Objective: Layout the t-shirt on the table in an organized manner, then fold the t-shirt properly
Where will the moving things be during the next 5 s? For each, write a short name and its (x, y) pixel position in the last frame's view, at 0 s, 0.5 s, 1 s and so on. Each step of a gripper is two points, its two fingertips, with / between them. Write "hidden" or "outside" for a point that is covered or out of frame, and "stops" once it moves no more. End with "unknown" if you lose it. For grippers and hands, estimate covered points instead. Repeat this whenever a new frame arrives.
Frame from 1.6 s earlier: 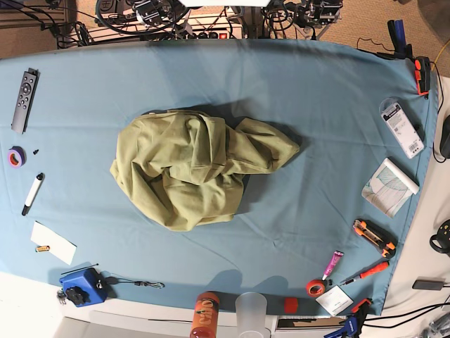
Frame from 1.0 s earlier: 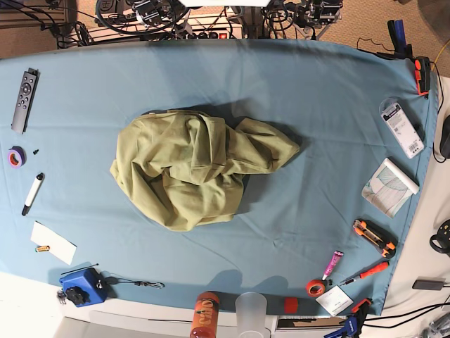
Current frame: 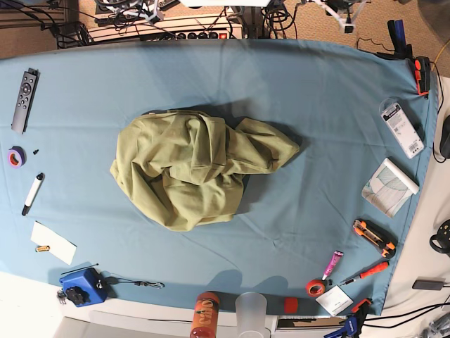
robot's left gripper: (331, 16)/(331, 16) (339, 18)/(339, 18) (336, 13)/(336, 13) (333, 26)/(332, 25) (332, 70)/(331, 69) (314, 102)/(301, 93) (275, 135)/(250, 114) (276, 137)/(250, 117) (244, 141)/(220, 124) (218, 142)/(194, 127) (208, 137)/(204, 134)
robot's right gripper: outside outside outside (123, 12)/(122, 12) (113, 61)/(113, 61) (114, 72)/(98, 81) (112, 105)/(95, 113) (116, 115)/(102, 121) (125, 121)/(111, 127) (124, 121)/(109, 127) (121, 121)/(106, 127)

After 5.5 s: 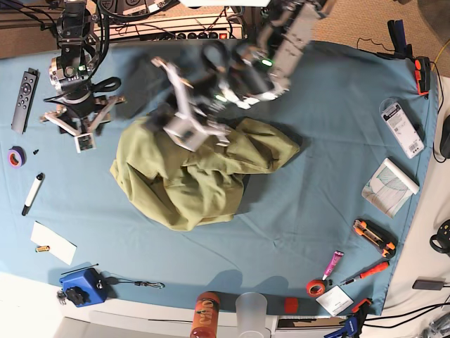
olive green t-shirt: (192, 165) (191, 164) (191, 164) (192, 165) (192, 165) (193, 165) (193, 165) (191, 165) (182, 163) (177, 161) (178, 173)
robot's left gripper: (144, 131)/(142, 128) (115, 126)/(114, 124) (164, 165)/(143, 145) (240, 201)/(215, 189) (294, 201)/(269, 193) (292, 199)/(268, 190) (292, 199)/(267, 190) (281, 173)/(257, 162) (249, 171)/(231, 151) (262, 184)/(247, 165) (255, 170)/(254, 168)
robot's right gripper: (97, 126)/(82, 129) (55, 120)/(40, 120) (81, 122)/(66, 125) (114, 124)/(100, 130) (115, 150)/(101, 157) (148, 166)/(133, 172) (153, 176)/(143, 180) (118, 180)/(117, 180) (65, 151)/(63, 151) stops

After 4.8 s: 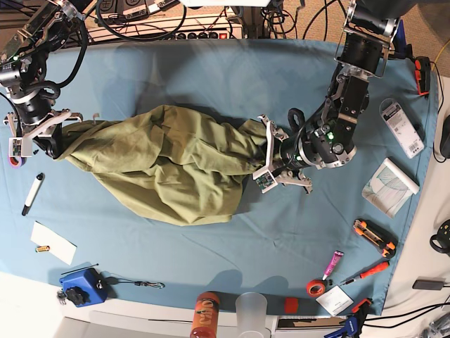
olive green t-shirt: (176, 161) (180, 190) (184, 220) (195, 269) (201, 285) (204, 290) (203, 282) (201, 263) (198, 228) (210, 195) (210, 182)
robot's left gripper: (256, 174)/(251, 166) (276, 205)/(274, 204) (316, 289)/(314, 288) outside outside outside outside (369, 311)/(367, 310) (348, 242)/(347, 241) (323, 156)/(322, 155) (310, 117)/(307, 115)
robot's right gripper: (63, 149)/(62, 149) (44, 166)/(43, 166) (50, 221)/(49, 221) (42, 307)/(41, 306) (35, 319)/(34, 319) (29, 325)/(28, 325) (29, 332)/(28, 331) (39, 301)/(38, 301) (32, 253)/(31, 253) (45, 181)/(44, 182) (56, 144)/(54, 144)

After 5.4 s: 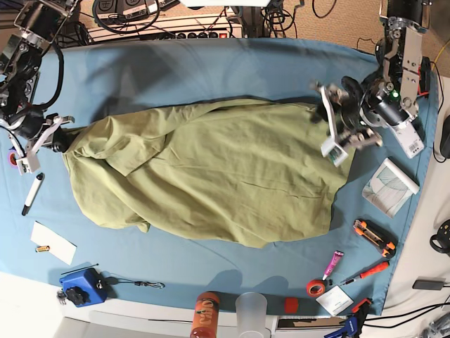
olive green t-shirt: (211, 172) (211, 171) (211, 171) (212, 171) (212, 170) (217, 167) (222, 161) (220, 156) stops
robot's left gripper: (326, 138)/(311, 126) (356, 182)/(338, 174) (375, 147)/(358, 142) (366, 143)/(349, 139) (353, 130)/(339, 127) (352, 118)/(351, 118) (358, 95)/(357, 94) (353, 91)/(351, 91) stops
robot's right gripper: (69, 141)/(68, 141) (73, 137)/(72, 138) (68, 137)/(67, 137) (68, 138)/(67, 138) (68, 138)/(67, 138) (68, 143)/(67, 143) (84, 110)/(83, 110) (70, 104)/(69, 105) (63, 137)/(49, 140) (112, 147)/(100, 154) (112, 143)/(112, 143)

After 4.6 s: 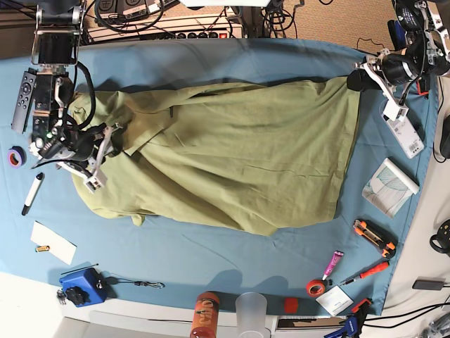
olive green t-shirt: (219, 154) (219, 154) (221, 155) (221, 156) (221, 156) (221, 156) (221, 156) (222, 156) (218, 152) (210, 145) (207, 143)
robot's right gripper: (117, 144)/(105, 151) (112, 143)/(112, 143) (119, 151)/(118, 152) (90, 186)/(90, 186) (113, 174)/(102, 181) (130, 155)/(121, 165) (123, 156)/(121, 158) (128, 150)/(127, 151) (111, 92)/(111, 92) (90, 38)/(89, 39) (72, 43)/(62, 52)

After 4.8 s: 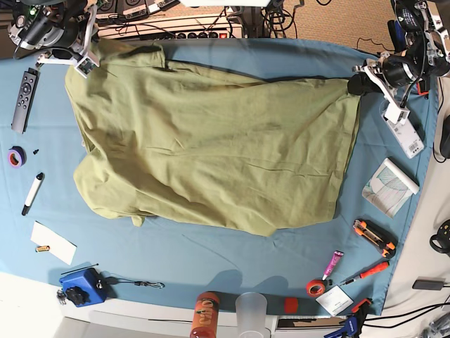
robot's left gripper: (354, 96)/(352, 96) (354, 95)/(352, 95) (354, 96)/(352, 96) (354, 97)/(350, 97) (357, 100)/(350, 99) (369, 143)/(360, 141) (371, 173)/(361, 171) (324, 223)/(315, 220) (303, 234)/(295, 226) (302, 224)/(301, 224) (310, 242)/(297, 231)
robot's right gripper: (94, 32)/(85, 40) (26, 91)/(14, 96) (35, 149)/(25, 150) (34, 157)/(18, 158) (69, 184)/(55, 184) (101, 186)/(87, 186) (101, 184)/(87, 184) (101, 181)/(87, 181) (101, 177)/(87, 177) stops

